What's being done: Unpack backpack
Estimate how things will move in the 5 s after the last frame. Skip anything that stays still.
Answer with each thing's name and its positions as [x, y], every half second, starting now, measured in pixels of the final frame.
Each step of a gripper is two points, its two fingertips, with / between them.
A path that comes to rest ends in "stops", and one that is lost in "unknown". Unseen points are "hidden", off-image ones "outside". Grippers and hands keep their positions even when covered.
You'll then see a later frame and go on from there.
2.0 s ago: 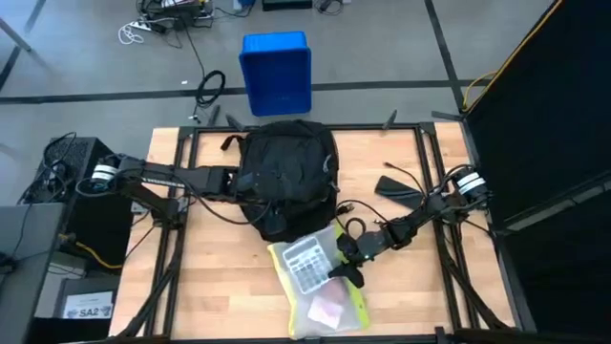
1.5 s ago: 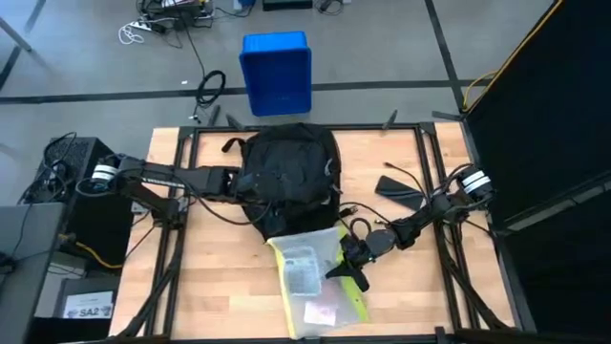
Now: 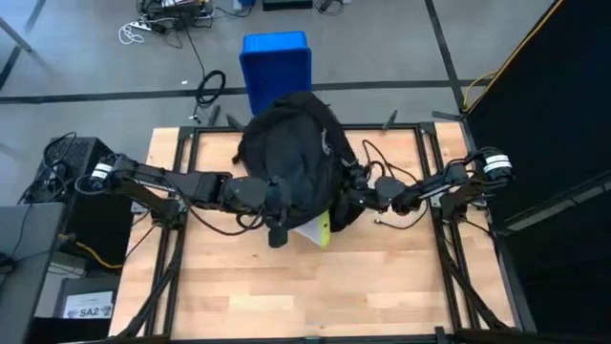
black backpack: [298, 165] [304, 180] [302, 204] [311, 203] [318, 203] [331, 200] [332, 204] [334, 208] [328, 207] [323, 206] [316, 206]
clear pouch with yellow-green trim: [301, 196] [307, 204] [302, 239] [304, 220] [307, 207] [317, 203] [320, 207] [324, 212] [320, 209] [317, 205] [312, 204]
left gripper: [306, 208]/[306, 212] [300, 220]/[299, 224] [289, 266]/[287, 269] [296, 245]/[295, 249] [301, 231]/[300, 235] [301, 225]/[301, 229] [301, 220]/[301, 224] [300, 219]/[300, 223] [296, 220]/[296, 224] [293, 221]/[293, 225] [290, 224]/[290, 228]
right gripper: [323, 198]/[323, 202] [334, 205]/[334, 209] [337, 236]/[337, 240] [326, 220]/[326, 224] [323, 209]/[324, 212] [336, 207]/[337, 210] [337, 211]/[340, 216] [345, 214]/[347, 222] [341, 220]/[343, 228] [338, 226]/[339, 234] [335, 229]/[335, 237]

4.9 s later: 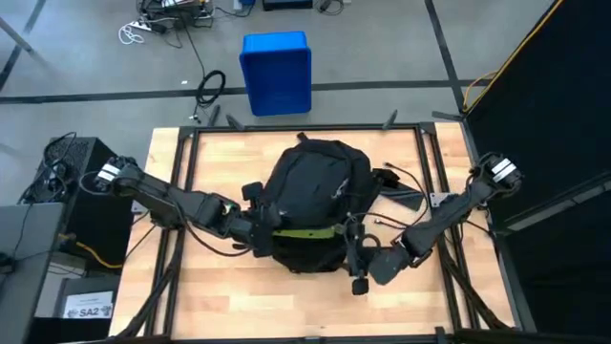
black backpack: [318, 204] [307, 212] [297, 220] [289, 227] [293, 231] [289, 229] [287, 228] [288, 227] [292, 230] stops
clear pouch with yellow-green trim: [314, 203] [306, 211] [297, 220] [290, 229] [290, 235] [288, 234] [289, 231] [289, 230] [292, 234] stops
black USB cable: [411, 197] [411, 197] [411, 197] [411, 197] [411, 197] [411, 197] [411, 197] [411, 197] [411, 197] [391, 221] [366, 251]
left gripper: [290, 222]/[290, 226] [292, 234]/[292, 238] [293, 246]/[293, 250] [294, 256]/[294, 260] [295, 254]/[295, 258] [293, 256]/[293, 259] [295, 256]/[295, 260] [300, 249]/[300, 253] stops
right gripper: [335, 230]/[335, 239] [334, 224]/[334, 231] [334, 217]/[332, 223] [333, 215]/[331, 220] [333, 224]/[332, 229] [339, 215]/[337, 223] [374, 208]/[371, 225] [389, 200]/[386, 225] [395, 213]/[393, 226] [381, 231]/[380, 239] [362, 250]/[363, 255]

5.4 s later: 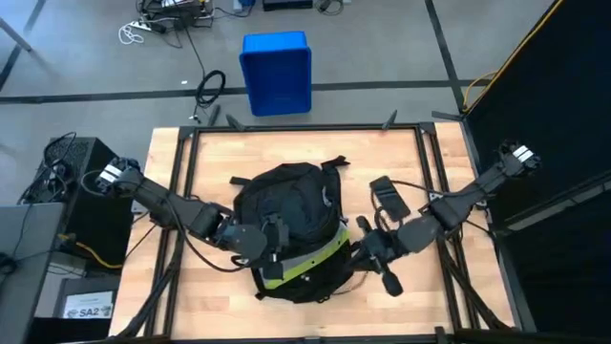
black USB cable: [346, 275] [344, 278] [343, 282] [342, 285] [334, 292] [326, 285] [319, 268] [312, 258] [305, 247] [305, 240] [317, 239]
right gripper: [347, 265]/[349, 268] [347, 270]/[349, 273] [347, 276]/[349, 278] [347, 281]/[349, 284] [344, 297]/[346, 299] [344, 289]/[345, 292] [339, 264]/[341, 267] [326, 249]/[327, 252] [312, 234]/[313, 238] [311, 224]/[312, 231] [329, 221]/[332, 234]

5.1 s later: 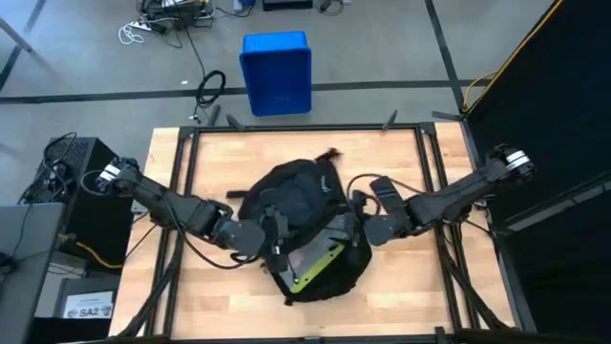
black backpack: [305, 229] [304, 229] [304, 229] [303, 229] [302, 230] [302, 230] [302, 230] [302, 230] [297, 230] [289, 229] [282, 228]
clear pouch with yellow-green trim: [302, 238] [304, 236] [304, 236] [304, 236] [304, 236] [304, 236] [304, 236] [304, 236] [297, 235] [288, 235] [281, 236]
black smartphone: [390, 198] [390, 198] [390, 198] [390, 198] [390, 200] [391, 204] [376, 208] [350, 220] [313, 227] hidden hidden
right gripper: [333, 221]/[336, 234] [354, 208]/[361, 227] [373, 200]/[390, 204] [374, 203]/[401, 189] [377, 202]/[398, 190] [379, 205]/[398, 193] [366, 211]/[383, 198] [346, 227]/[357, 209] [312, 237]/[318, 217] [288, 239]/[293, 218] [277, 240]/[281, 219]

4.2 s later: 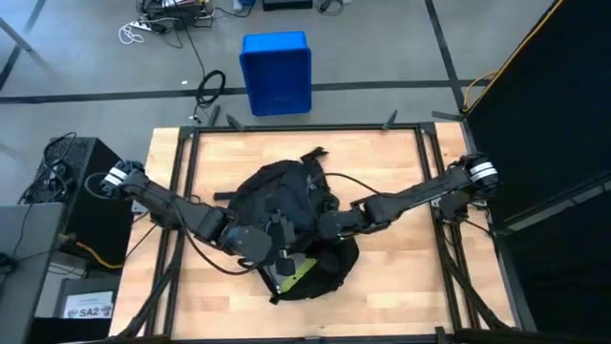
black backpack: [293, 229] [286, 229] [281, 229] [282, 232] [283, 233] [284, 233] [287, 228] [292, 229] stops
left gripper: [305, 245]/[305, 248] [305, 246]/[305, 250] [304, 247]/[304, 250] [303, 247]/[303, 251] [301, 249]/[301, 253] [300, 250]/[300, 254] [300, 250]/[300, 254] [300, 250]/[300, 254] [297, 254]/[296, 259] [290, 263]/[288, 271] [270, 276]/[272, 290]
right gripper: [295, 238]/[300, 217] [284, 239]/[288, 218] [274, 242]/[278, 219] [282, 246]/[287, 225] [291, 248]/[300, 233] [296, 248]/[307, 236] [299, 247]/[310, 235] [304, 249]/[315, 239] stops

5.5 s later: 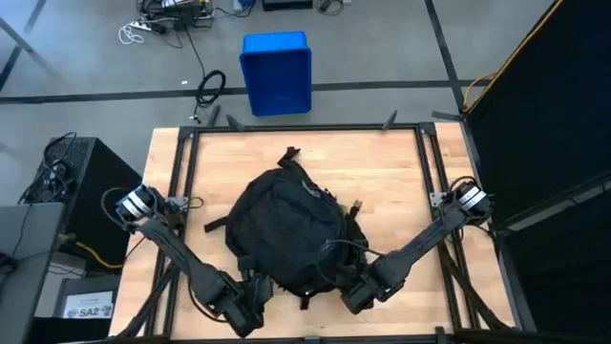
black backpack: [294, 232] [294, 232] [296, 230] [299, 233] [300, 234] [300, 240] stops
left gripper: [268, 273]/[280, 287] [272, 264]/[285, 278] [273, 267]/[280, 274] [276, 271]/[279, 275] [277, 272]/[279, 275] [283, 284]/[285, 287] [285, 288]/[287, 291] [287, 288]/[289, 291] [288, 287]/[290, 290] [289, 287]/[291, 290] [281, 278]/[289, 289]
right gripper: [306, 250]/[316, 241] [306, 250]/[316, 241] [306, 247]/[316, 238] [317, 255]/[327, 245] [331, 258]/[339, 247] [320, 308]/[327, 287] [300, 301]/[301, 281] [292, 293]/[293, 281] [291, 291]/[292, 283] stops

